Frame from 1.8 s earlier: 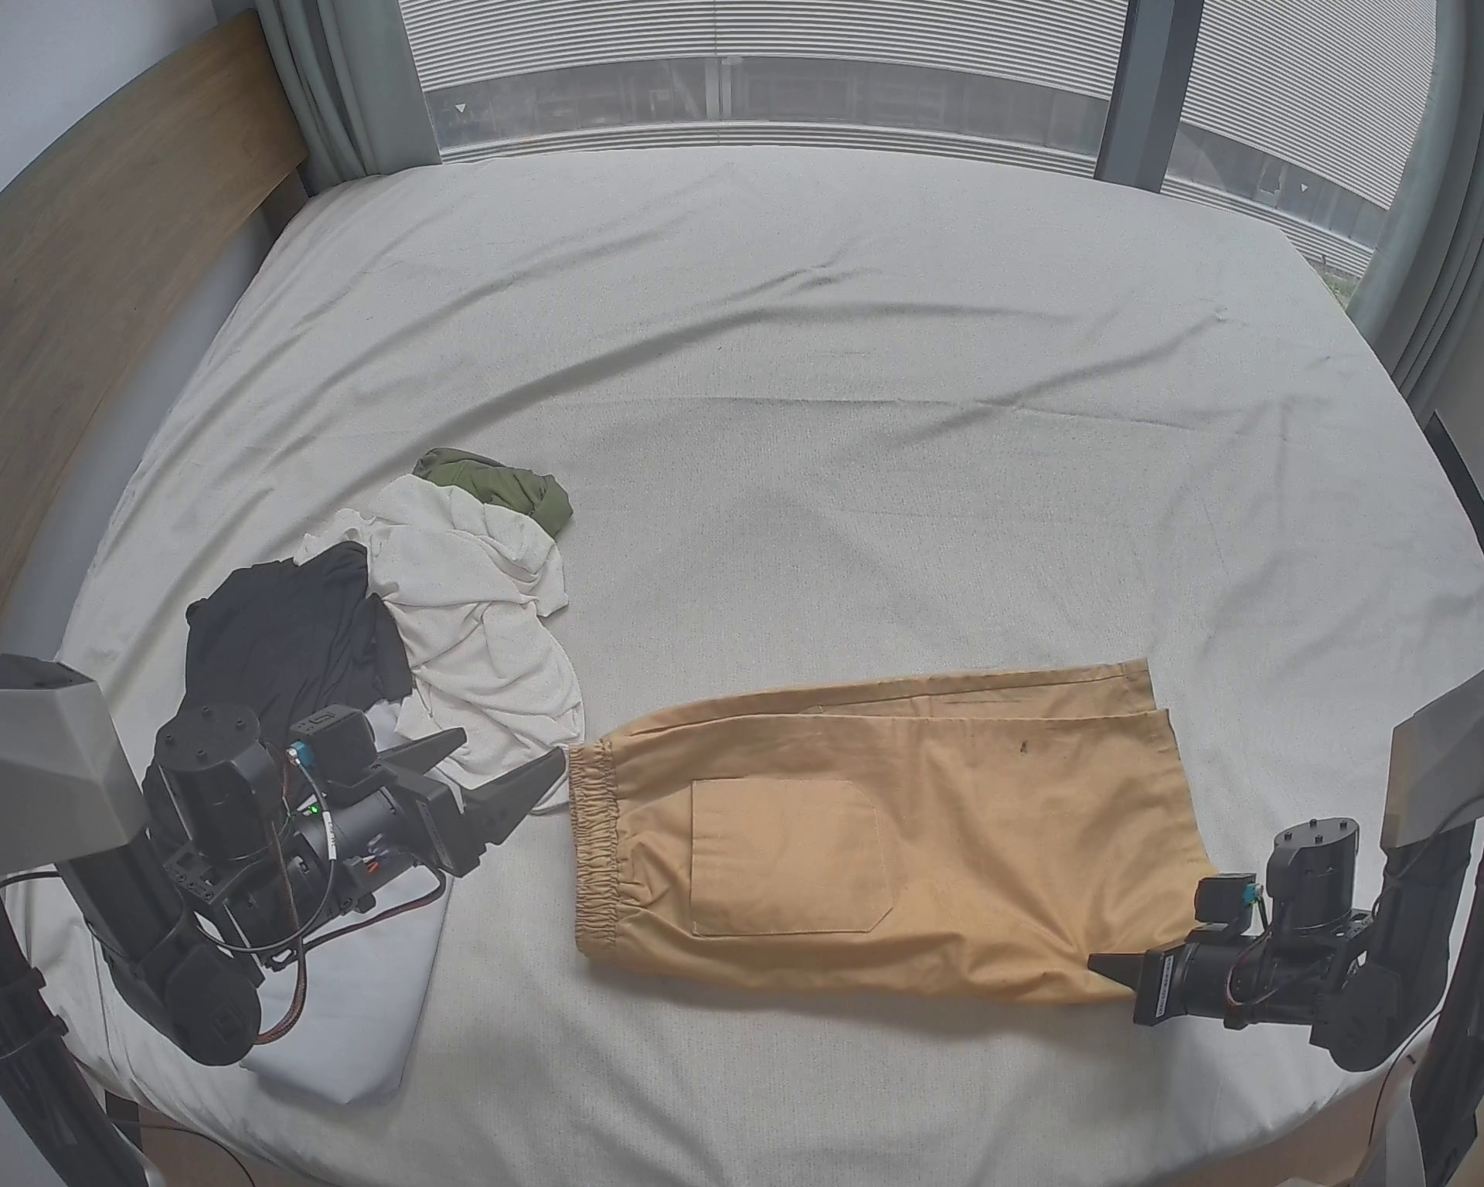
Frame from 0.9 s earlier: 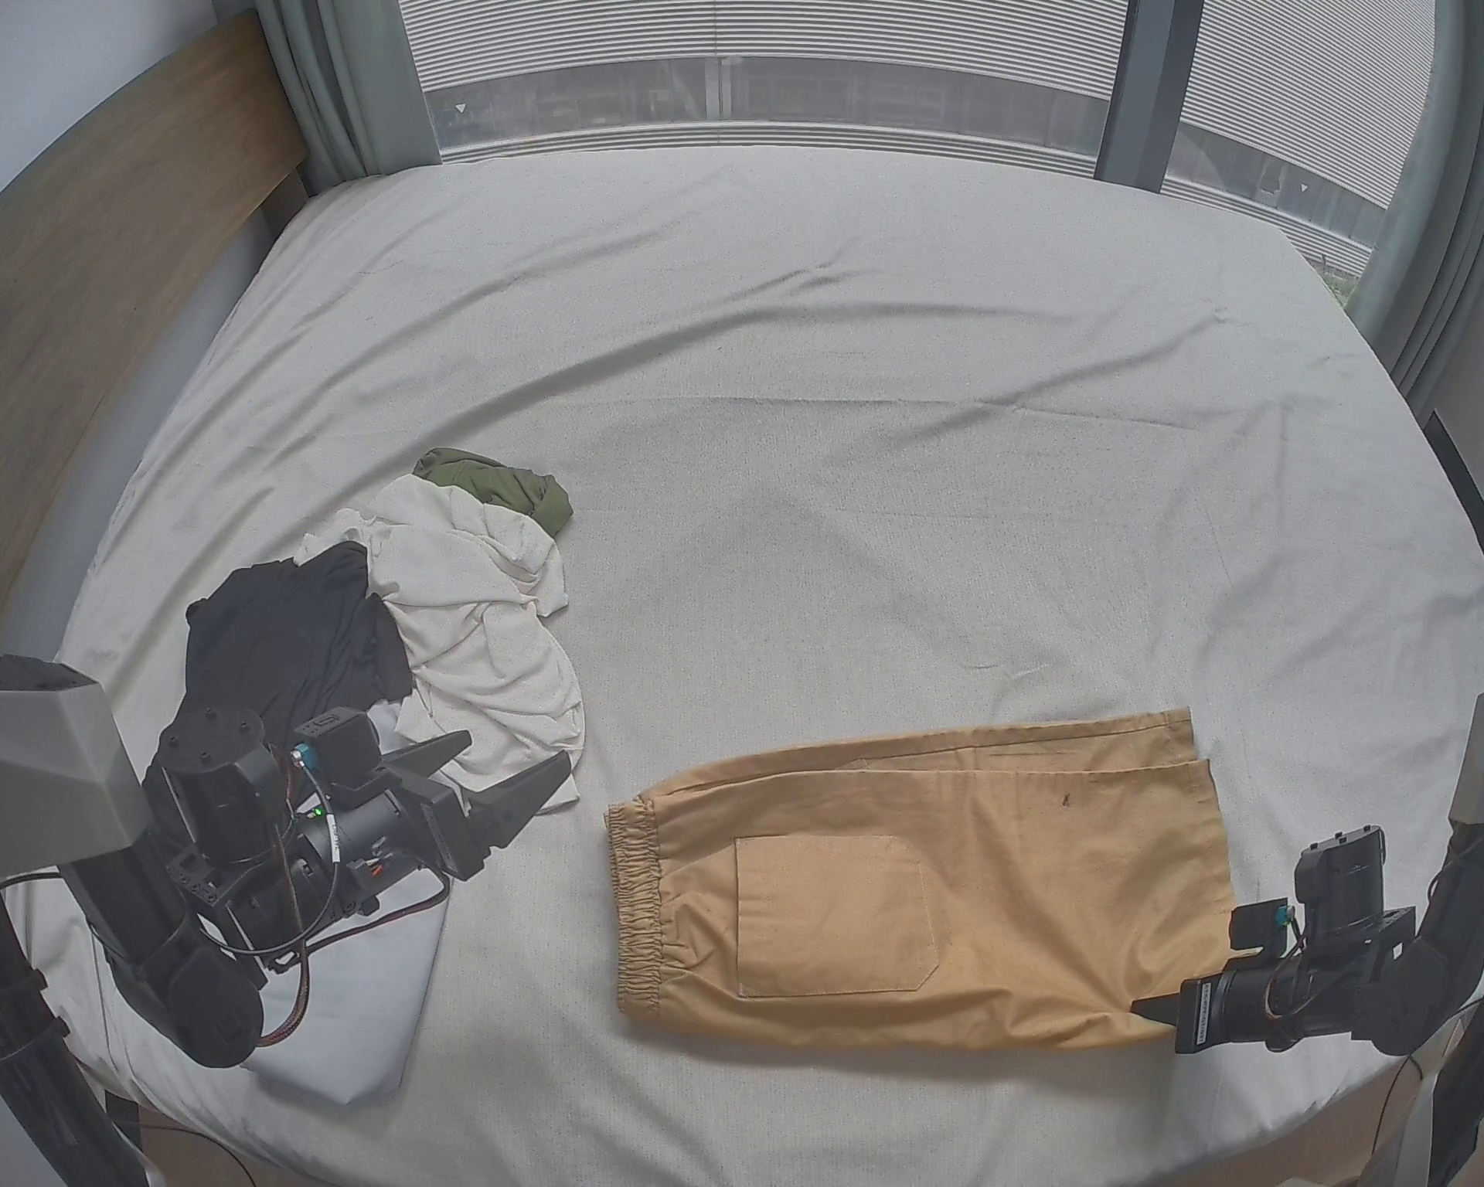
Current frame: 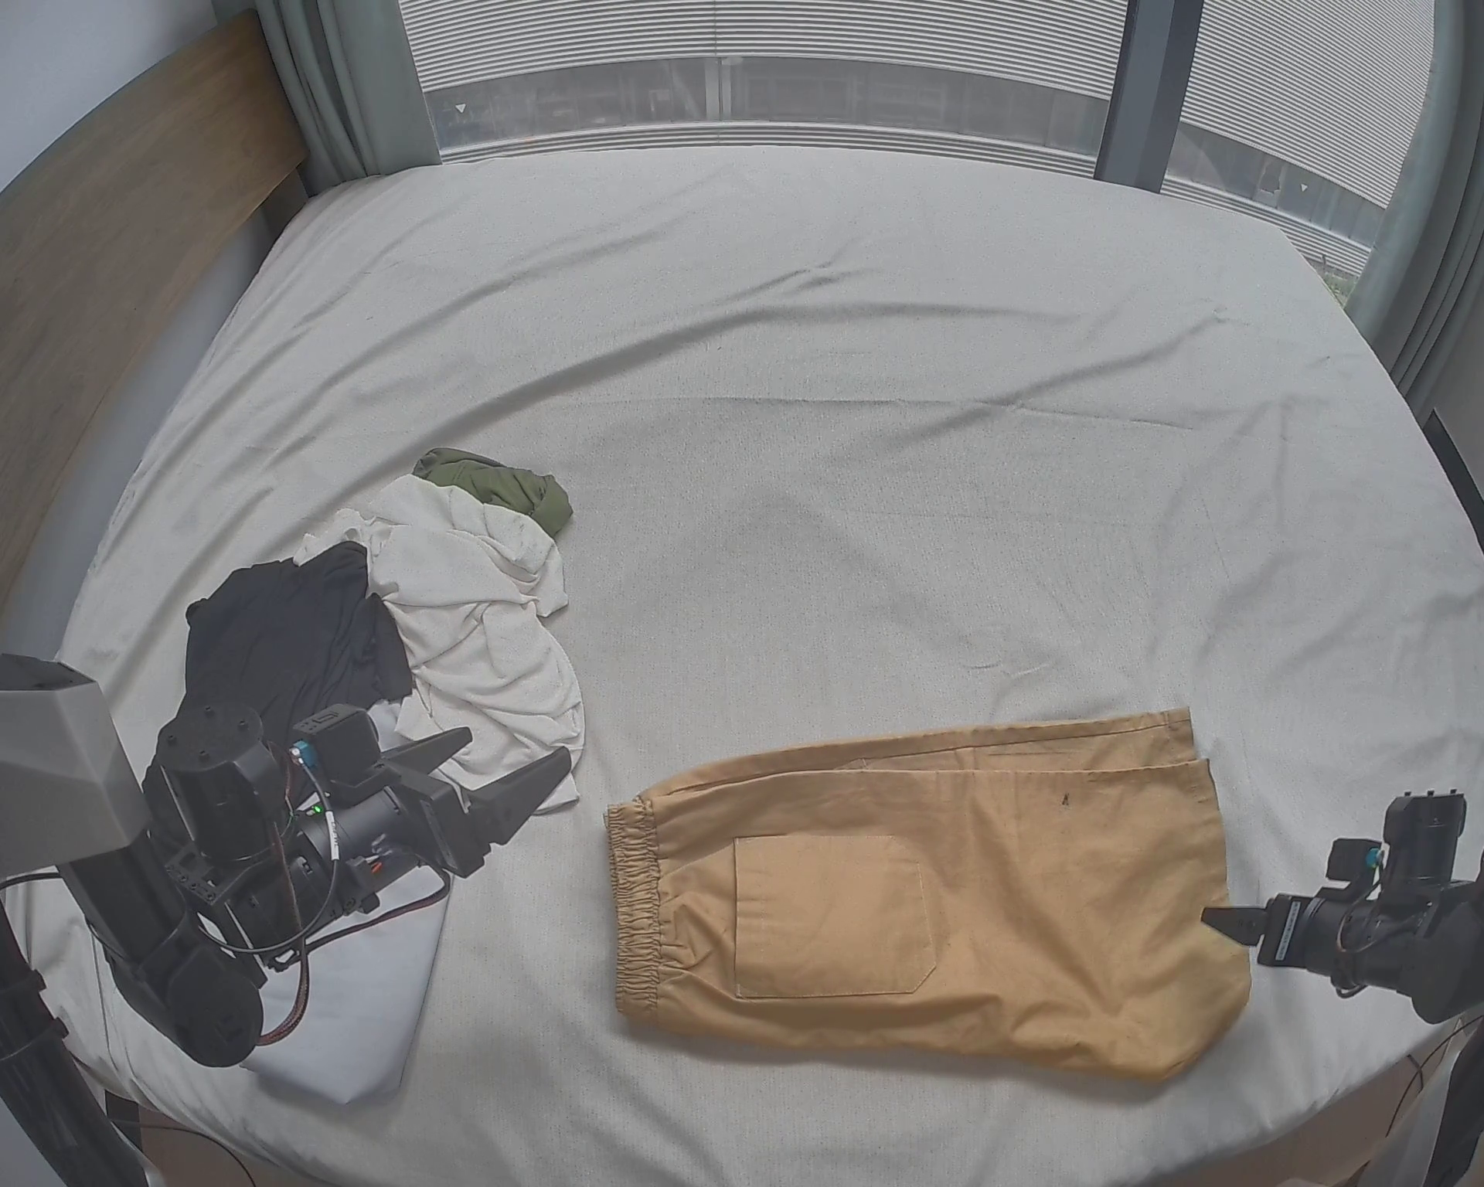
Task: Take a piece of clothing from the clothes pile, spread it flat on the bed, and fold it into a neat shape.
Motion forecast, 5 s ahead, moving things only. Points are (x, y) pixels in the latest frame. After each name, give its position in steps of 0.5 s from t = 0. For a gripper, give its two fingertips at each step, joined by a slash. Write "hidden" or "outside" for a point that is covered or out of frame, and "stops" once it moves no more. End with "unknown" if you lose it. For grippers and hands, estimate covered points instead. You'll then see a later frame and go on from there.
robot's left gripper: (469, 732)/(563, 756) (476, 734)/(570, 758) (477, 734)/(571, 756) (477, 734)/(571, 756) (477, 734)/(571, 757) (477, 735)/(571, 757) (477, 734)/(571, 756) (476, 734)/(570, 756) (477, 736)/(571, 758) (478, 741)/(572, 763) (489, 757)/(581, 774)
robot's right gripper: (1215, 893)/(1285, 900) (1170, 742)/(1240, 746) (1153, 738)/(1222, 741) (1153, 753)/(1213, 756) (1186, 755)/(1189, 755) (1189, 755)/(1199, 756) (1152, 760)/(1219, 763) (1187, 767)/(1191, 767) (1189, 716)/(1193, 716) (1183, 699)/(1186, 699) (1154, 693)/(1208, 698)

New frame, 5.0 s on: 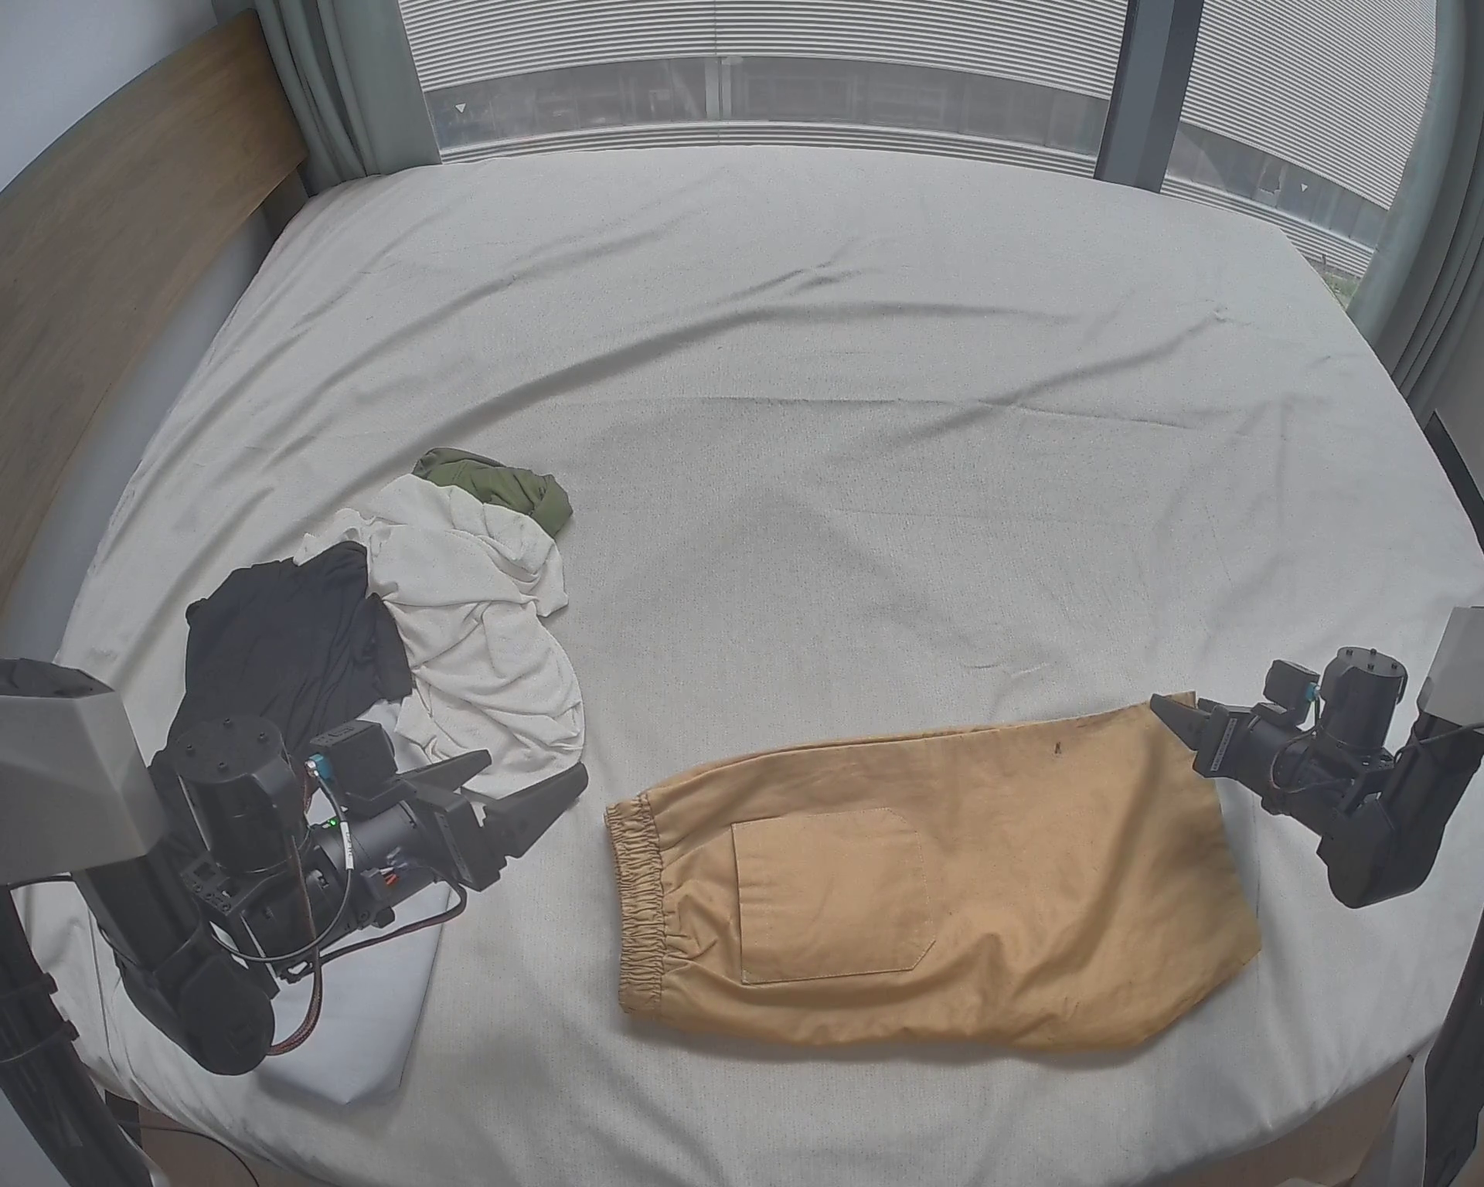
tan shorts: (941, 888) (941, 888) (941, 888) (941, 888) (941, 888) (941, 888) (941, 888) (941, 884) (910, 865) (856, 855) (808, 852)
robot's left gripper: (489, 757)/(581, 774) (524, 806)/(614, 818) (566, 865)/(658, 882) (589, 906)/(678, 913) (613, 920)/(698, 915) (643, 914)/(722, 894) (674, 919)/(748, 886) (701, 899)/(710, 894) (639, 830)/(648, 824) (583, 815)/(591, 810) (521, 802)/(527, 796)
robot's right gripper: (1154, 693)/(1208, 698) (1163, 675)/(1229, 682) (1153, 653)/(1221, 655) (1150, 650)/(1218, 651) (1147, 651)/(1216, 651) (1142, 651)/(1211, 651) (1141, 653)/(1209, 652) (1137, 660)/(1206, 659) (1136, 666)/(1205, 665) (1132, 674)/(1201, 672) (1130, 679)/(1199, 678)

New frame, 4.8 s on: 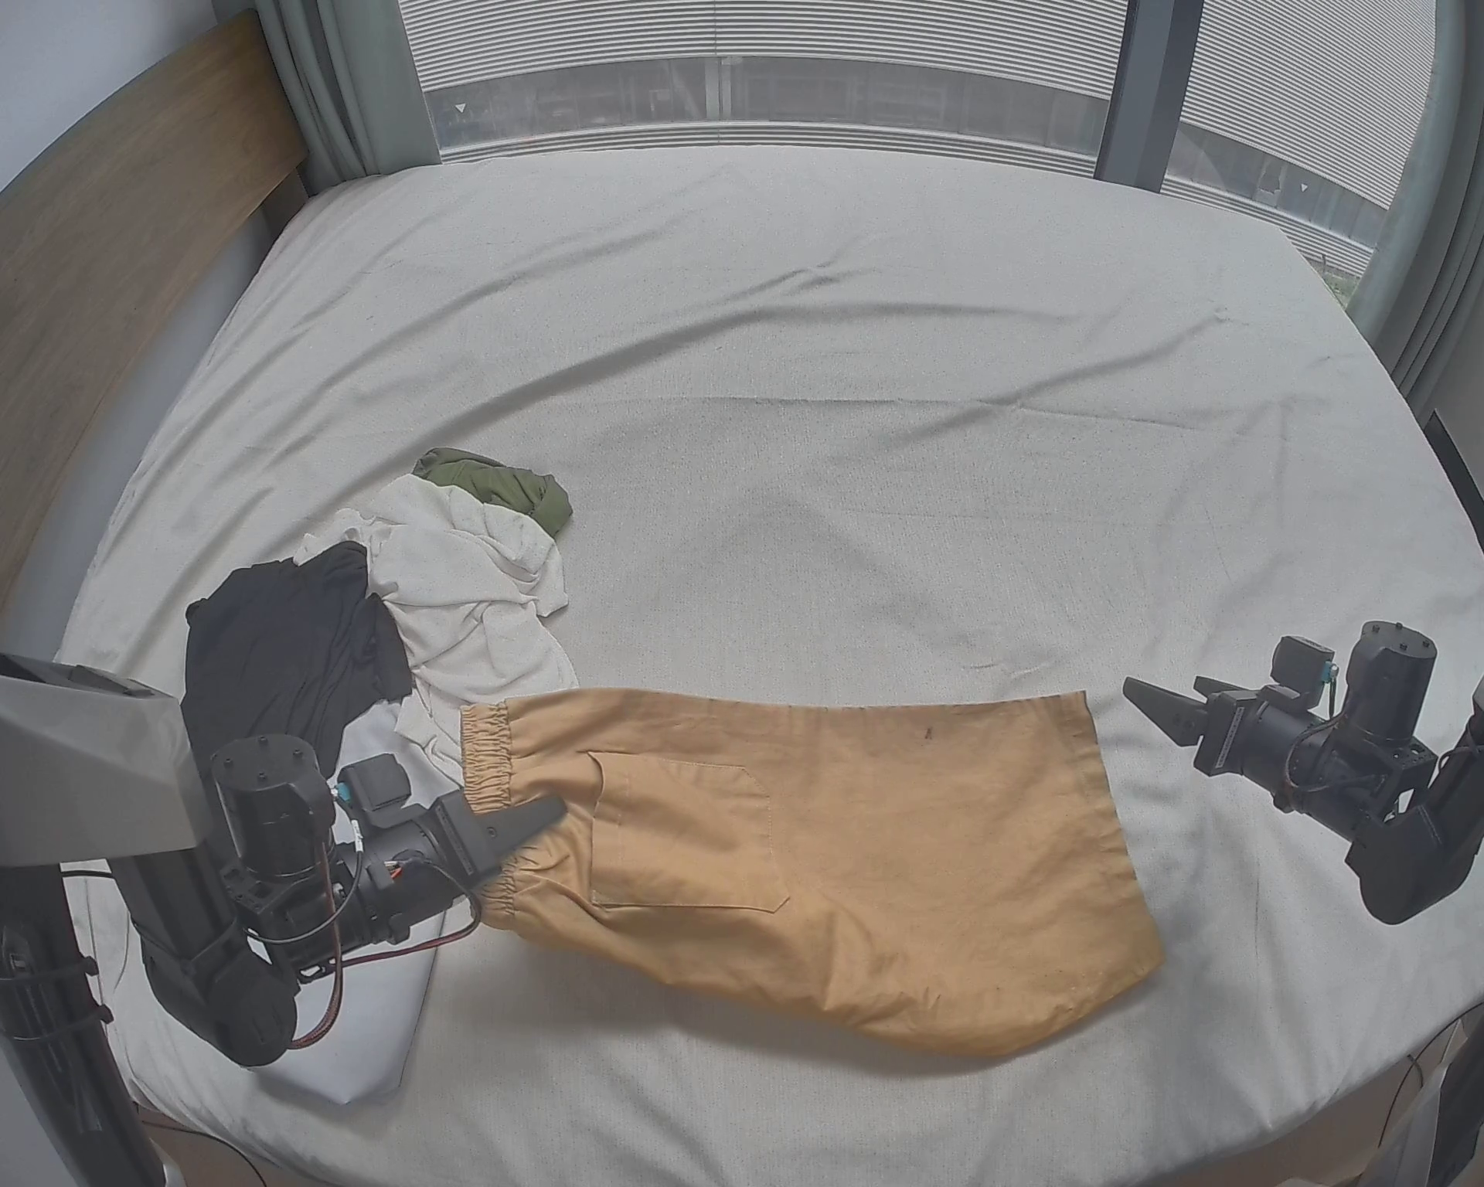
tan shorts: (826, 853) (783, 851) (740, 848) (774, 851) (808, 853) (839, 853) (869, 853) (881, 858) (893, 865) stops
robot's left gripper: (546, 808)/(553, 802) (476, 793)/(480, 787) (454, 791)/(457, 785) (541, 808)/(546, 804) (659, 787)/(666, 784) (741, 797)/(749, 794) (821, 792)/(830, 790) (902, 807)/(912, 805) (961, 834)/(972, 833) (960, 855)/(971, 853) (920, 831)/(1006, 814)

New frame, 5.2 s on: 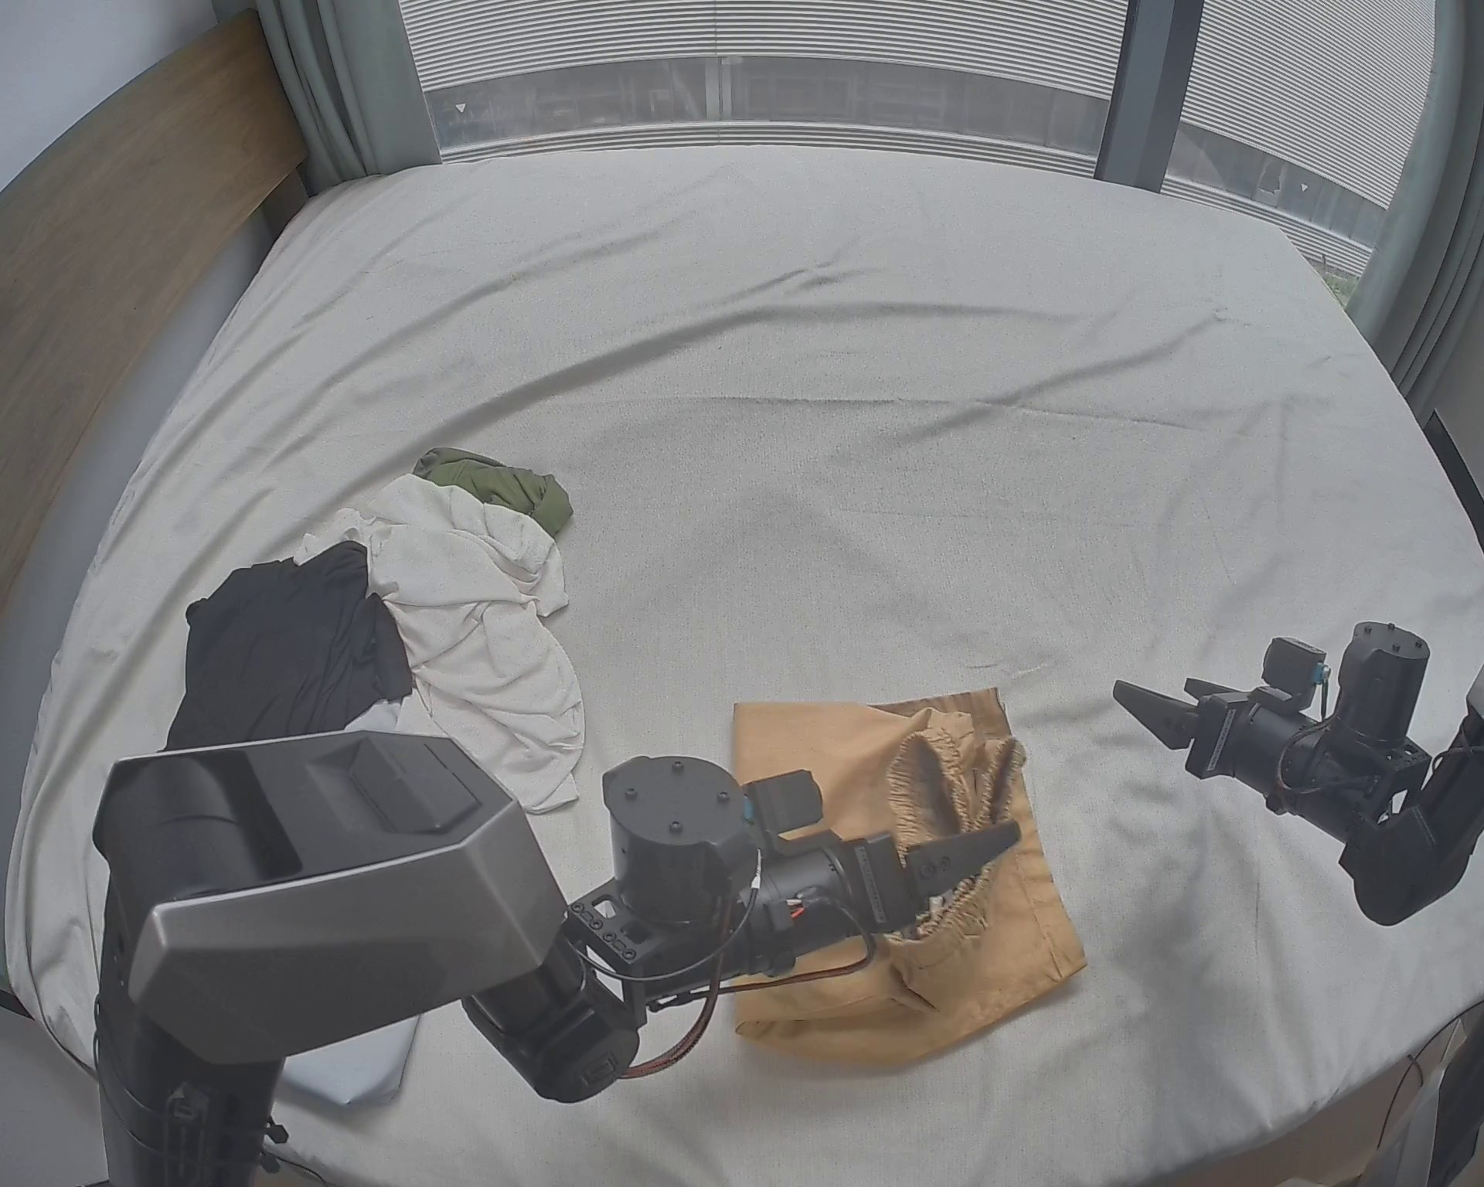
tan shorts: (895, 876) (909, 876) (909, 876) (909, 876) (909, 876) (909, 876) (909, 876) (911, 875) (907, 868) (893, 836) (875, 789)
robot's left gripper: (933, 851)/(1022, 837) (883, 798)/(973, 779) (642, 664)/(713, 627) (504, 683)/(584, 699) (486, 713)/(567, 742) stops
robot's right gripper: (1120, 681)/(1190, 678) (1115, 689)/(1185, 685) (1103, 705)/(1175, 700) (1097, 746)/(1169, 737) (1043, 872)/(1117, 853) (1003, 940)/(1077, 914) (959, 970)/(1031, 949) (986, 967)/(999, 963) (974, 943)/(988, 937) (955, 868)/(968, 860) (930, 735)/(941, 731)

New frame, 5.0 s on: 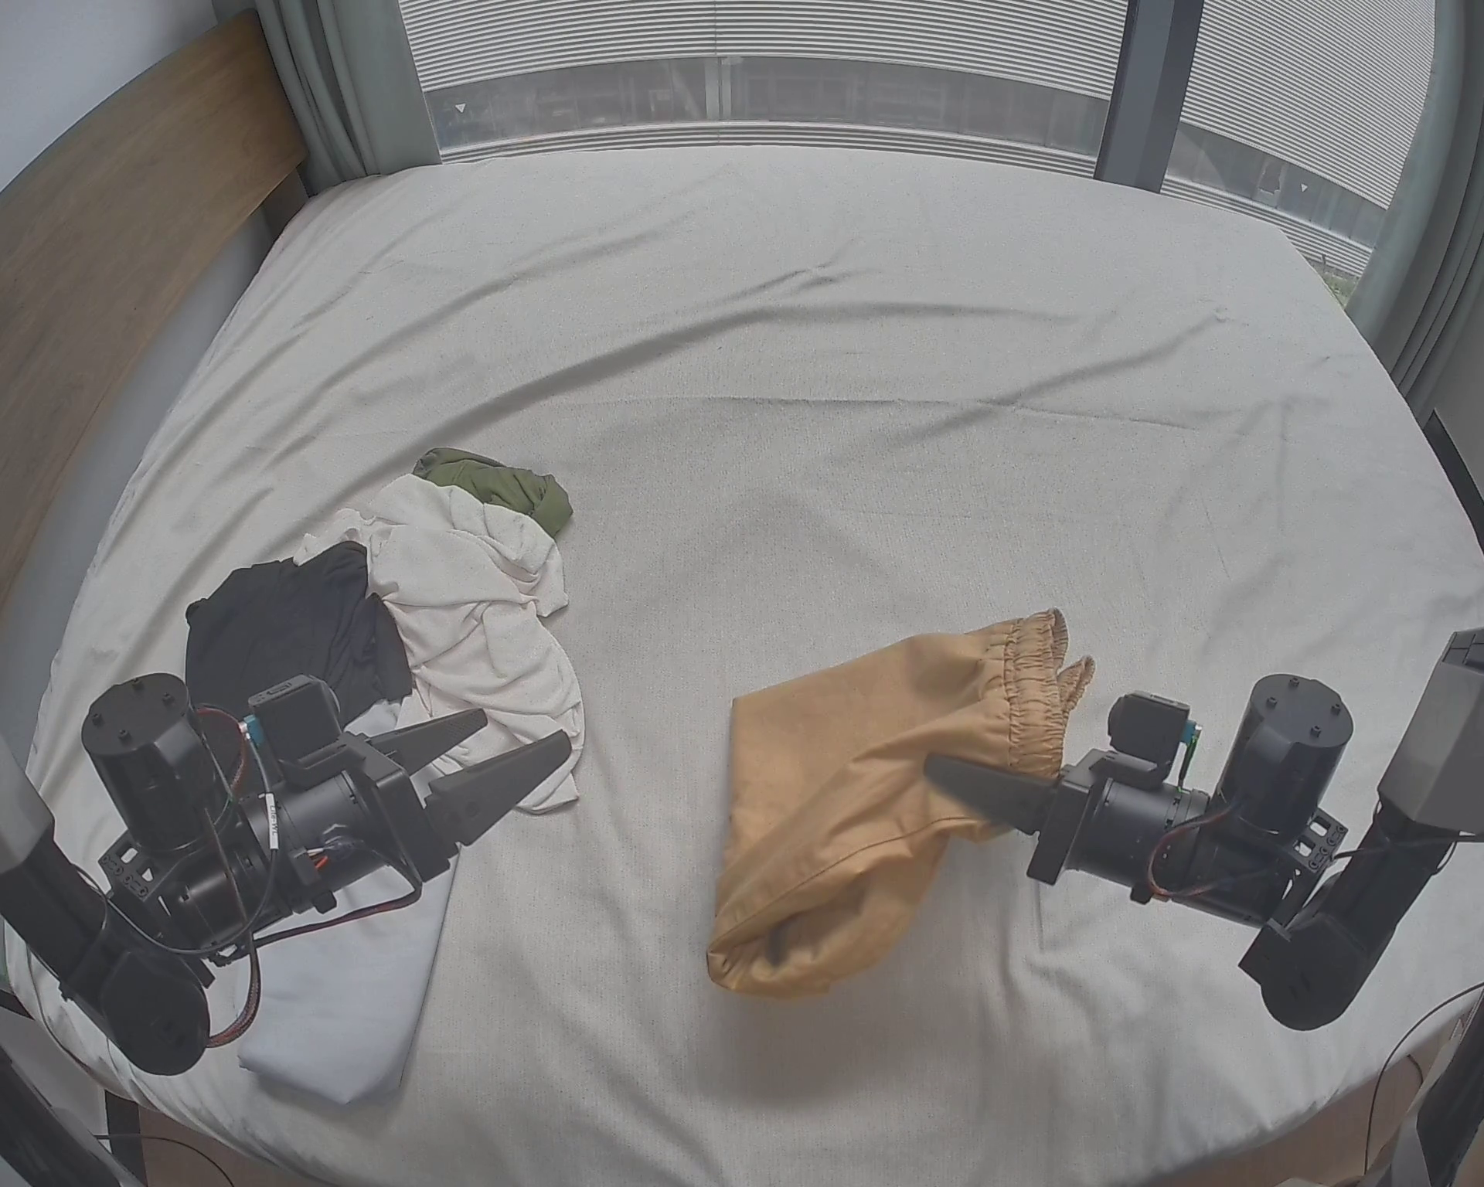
tan shorts: (876, 795) (858, 707) (846, 575) (849, 459) (842, 404) (830, 459) (825, 519) (829, 534) (832, 549) stops
robot's right gripper: (931, 744)/(943, 739) (915, 610)/(926, 610) (908, 462)/(918, 469) (899, 364)/(911, 374) (882, 314)/(893, 324) (862, 423)/(874, 432) (863, 449)/(876, 456) (865, 568)/(880, 573) (871, 619)/(886, 624) (865, 601)/(943, 626) (985, 574)/(1066, 600)

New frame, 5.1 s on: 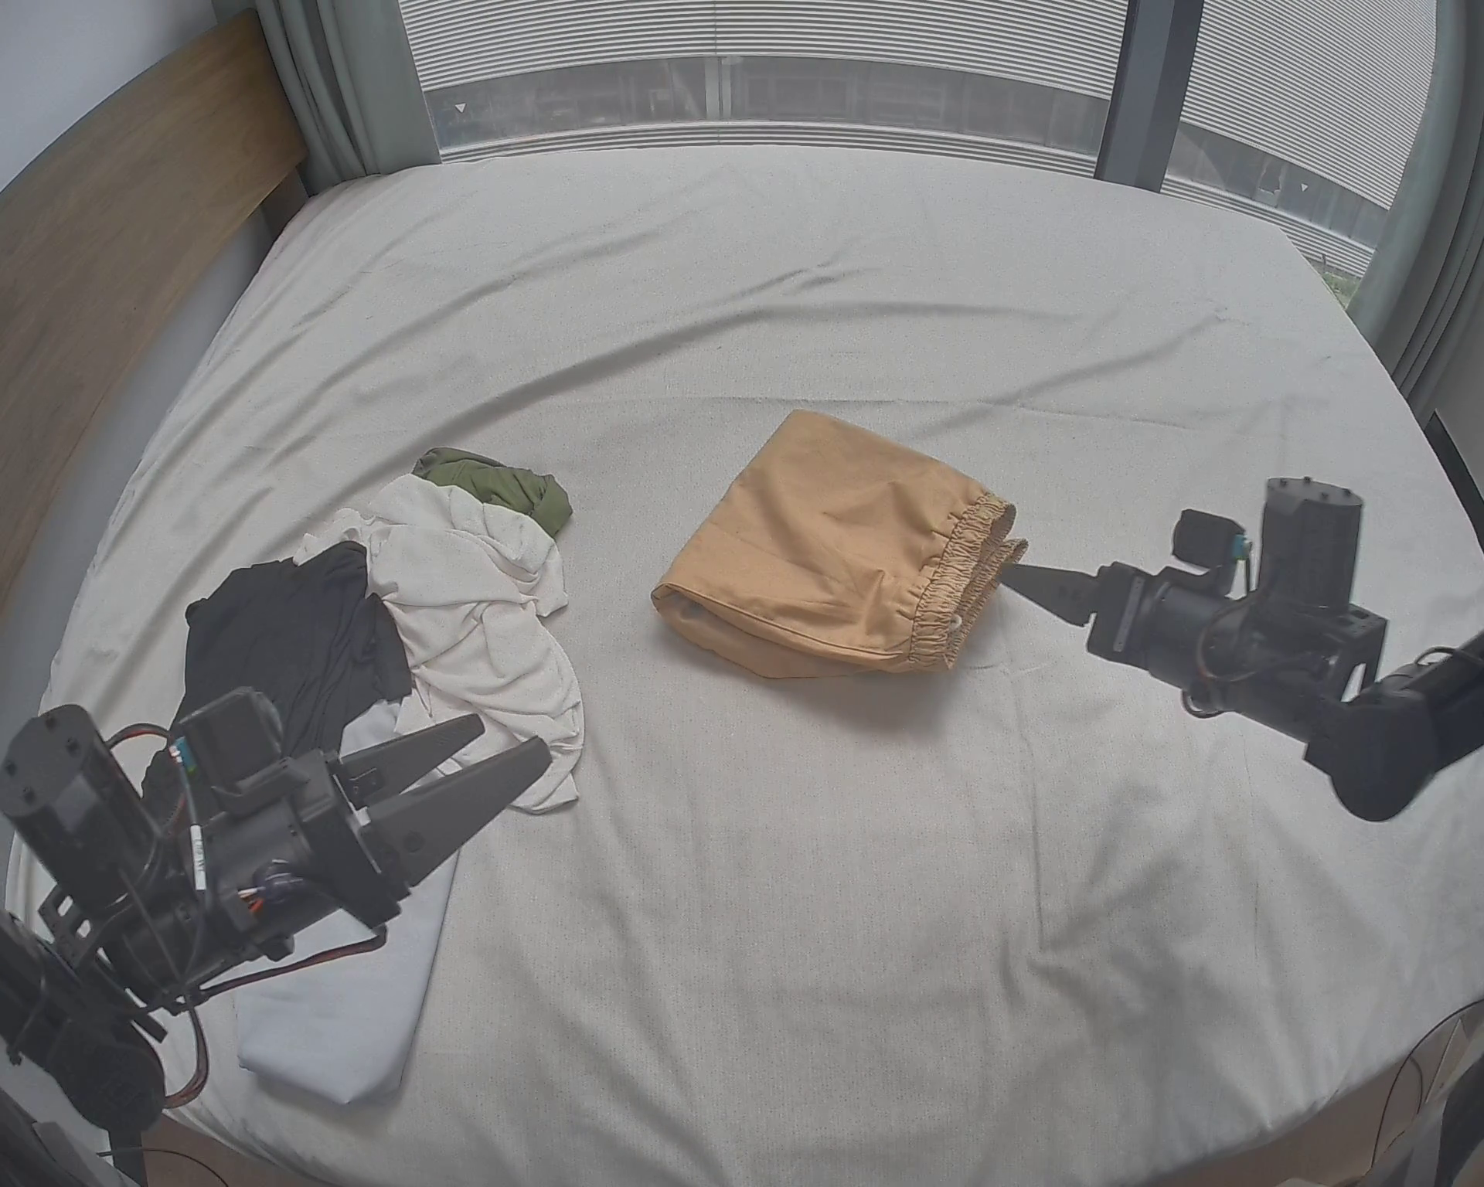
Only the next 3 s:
robot's left gripper: (467, 718)/(526, 753) (312, 858)/(312, 968) (180, 1027)/(183, 1160) (128, 1007)/(188, 1126) (87, 990)/(181, 1056) (74, 994)/(181, 1060) (72, 994)/(179, 1061)
robot's right gripper: (1020, 554)/(1100, 581) (1277, 555)/(1319, 574) outside (1403, 985)/(1468, 933) (1418, 971)/outside (1401, 994)/(1474, 929) (1400, 990)/(1477, 935)

